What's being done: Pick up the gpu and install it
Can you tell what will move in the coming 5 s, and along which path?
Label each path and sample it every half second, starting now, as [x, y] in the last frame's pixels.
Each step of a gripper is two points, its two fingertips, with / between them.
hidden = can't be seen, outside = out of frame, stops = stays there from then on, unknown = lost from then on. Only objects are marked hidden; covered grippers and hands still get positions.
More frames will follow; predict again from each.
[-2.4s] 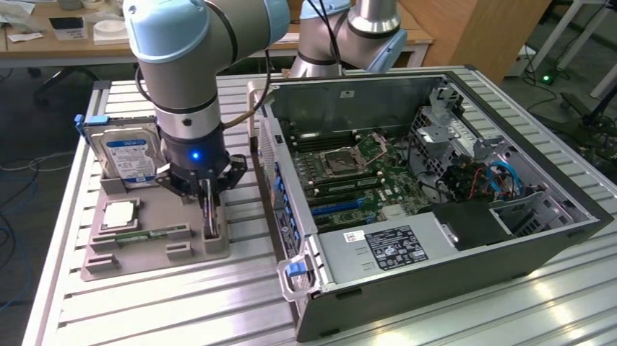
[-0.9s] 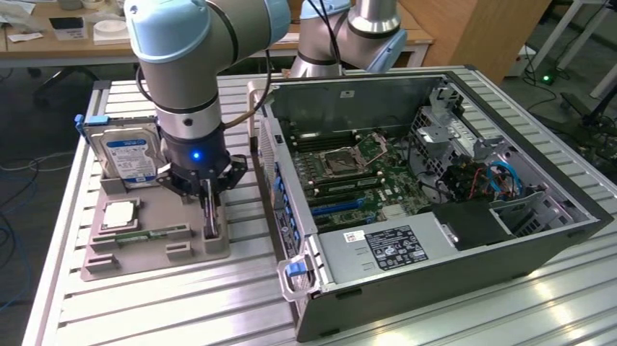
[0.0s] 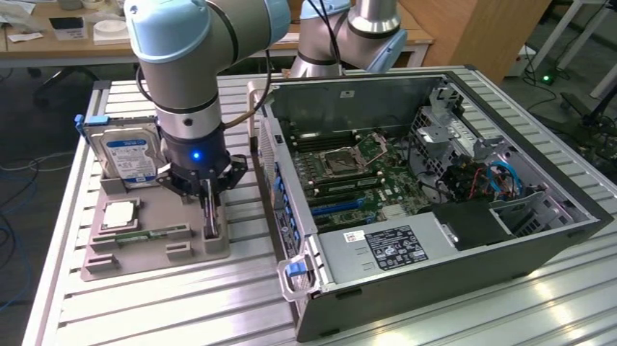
slim graphics card: [210, 203] [210, 200] [209, 195] [208, 188] [206, 180] [204, 172] [202, 164] [202, 157] [200, 148] [198, 138] [197, 127]
gripper: [216, 203]/[205, 205] [216, 202]/[205, 203] [215, 194]/[203, 196] [214, 188]/[202, 190] [213, 181]/[201, 183] [211, 173]/[199, 174] [210, 165]/[197, 166] [209, 157]/[196, 158] [207, 148]/[194, 149] [206, 138]/[192, 139] [204, 128]/[190, 129]

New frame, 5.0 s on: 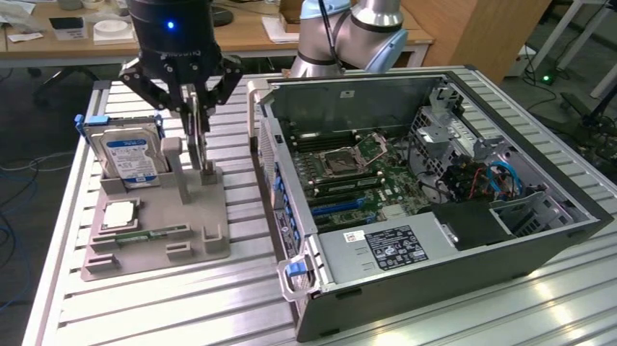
slim graphics card: [197, 127] [194, 115] [192, 107] [192, 104] [202, 102] [212, 102] [223, 100] [234, 99] [245, 98] [257, 97] [268, 96]
gripper: [204, 128]/[190, 129] [202, 115]/[187, 117] [201, 106]/[186, 107] [201, 106]/[186, 107] [208, 105]/[193, 107] [218, 105]/[204, 106] [229, 104]/[214, 105] [238, 103]/[224, 104] [249, 102]/[235, 103] [260, 101]/[246, 102] [271, 100]/[257, 101]

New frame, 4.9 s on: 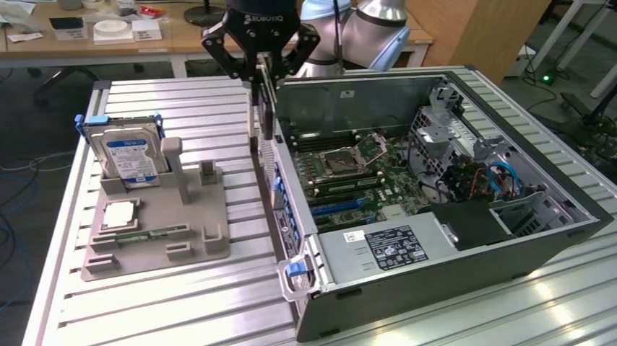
slim graphics card: [266, 96] [278, 95] [289, 94] [300, 93] [309, 93] [319, 92] [331, 92] [343, 92] [354, 91] [362, 91] [368, 91]
gripper: [269, 101]/[255, 102] [280, 100]/[266, 101] [291, 99]/[278, 100] [300, 98]/[287, 99] [308, 97]/[295, 98] [317, 97]/[305, 98] [328, 96]/[316, 97] [342, 95]/[330, 96] [352, 94]/[340, 95] [356, 94]/[344, 95] [363, 93]/[351, 94]

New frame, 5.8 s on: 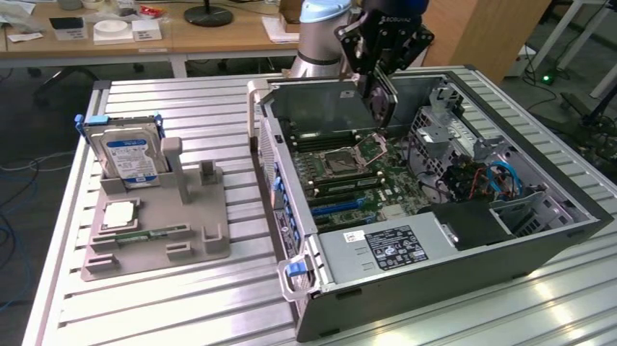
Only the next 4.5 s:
slim graphics card: [379, 90] [387, 90] [394, 89] [400, 89] [405, 89] [411, 89] stops
gripper: [374, 92]/[363, 93] [380, 92]/[369, 93] [388, 91]/[377, 92] [394, 91]/[383, 92] [399, 91]/[389, 92] [404, 91]/[393, 92] stops

